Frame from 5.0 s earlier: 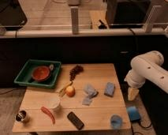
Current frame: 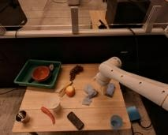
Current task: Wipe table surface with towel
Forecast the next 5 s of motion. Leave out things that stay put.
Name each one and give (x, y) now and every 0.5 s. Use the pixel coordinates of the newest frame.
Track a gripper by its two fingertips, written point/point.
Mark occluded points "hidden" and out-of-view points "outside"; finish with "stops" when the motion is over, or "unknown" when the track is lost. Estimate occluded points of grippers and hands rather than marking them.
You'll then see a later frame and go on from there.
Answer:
grey-blue towel: (90, 94) (90, 94) (90, 95) (90, 95) (89, 96) (89, 96) (89, 97) (89, 97) (89, 97) (89, 98) (87, 96)
robot's right gripper: (101, 93)/(91, 79) (100, 94)/(89, 81) (99, 95)/(87, 83) (98, 96)/(86, 85) (97, 97)/(85, 86) (96, 98)/(85, 88) (93, 96)/(86, 91) (90, 94)/(89, 93) (90, 95)/(88, 94) (89, 95)/(87, 94) (87, 94)/(86, 93)

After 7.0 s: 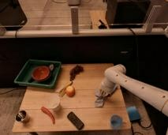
grey-blue towel: (100, 97) (90, 96) (86, 98) (91, 104) (98, 106) (94, 100) (85, 98) (82, 103) (83, 106) (83, 108) (83, 108)
robot's right gripper: (101, 95)/(99, 94) (90, 91)/(88, 90) (82, 95)/(81, 94) (87, 103)/(86, 103) (99, 103)/(97, 102) (96, 95)/(94, 94) (85, 95)/(83, 94) (83, 104)/(81, 103) (84, 105)/(82, 105) stops

